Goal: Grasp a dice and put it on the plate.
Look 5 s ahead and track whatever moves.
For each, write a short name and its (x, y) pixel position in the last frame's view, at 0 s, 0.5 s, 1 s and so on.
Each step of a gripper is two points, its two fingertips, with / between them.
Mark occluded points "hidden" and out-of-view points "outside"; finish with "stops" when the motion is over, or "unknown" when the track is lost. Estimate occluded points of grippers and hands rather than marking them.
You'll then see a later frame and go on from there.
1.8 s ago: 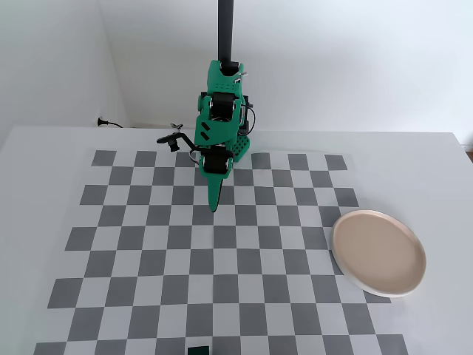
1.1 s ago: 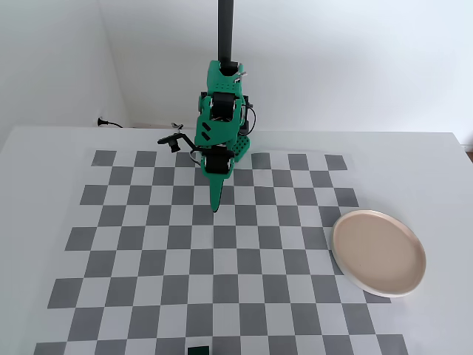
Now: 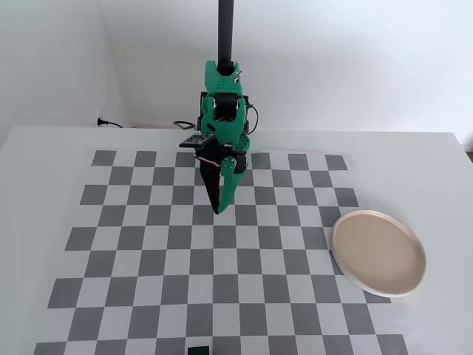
gripper: (218, 215)/(218, 215) (213, 217)/(256, 220) (201, 239)/(247, 246) (192, 271)/(239, 280) (177, 313)/(226, 325) (173, 329)/(218, 339) (176, 341)/(223, 348) (191, 353)/outside outside outside outside

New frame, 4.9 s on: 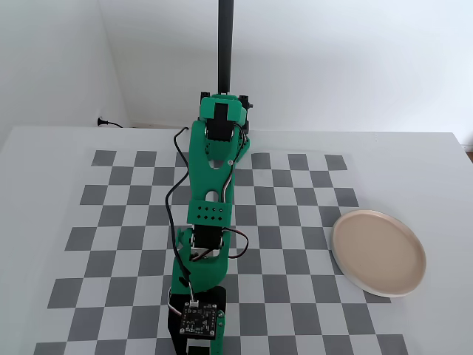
dark green cube dice: (198, 354) (217, 351) (248, 340) (321, 302) (362, 263) (371, 253) (380, 243) (385, 241) (383, 250) (382, 257) (382, 257)
gripper: outside outside outside (315, 318)/(334, 312) (358, 277)/(373, 269) (376, 251)/(388, 242) (395, 244)/(404, 234) (380, 257)/(389, 248) (383, 269)/(393, 261) (378, 270)/(397, 254) (397, 265)/(414, 248)

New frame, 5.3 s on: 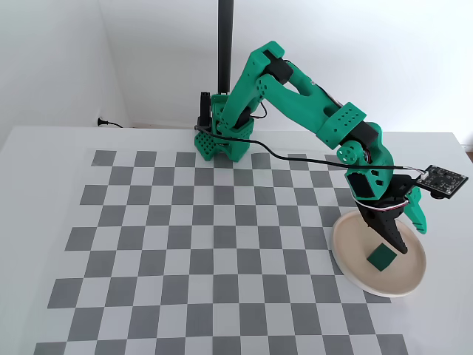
gripper: (407, 252)/(425, 235) (388, 232)/(410, 216) (337, 213)/(363, 199) (289, 215)/(312, 208) (267, 212)/(271, 211) (254, 211)/(254, 211) (245, 212)/(245, 212) (226, 218)/(226, 218) (214, 215)/(214, 215) (219, 213)/(219, 213) (219, 213)/(219, 213)

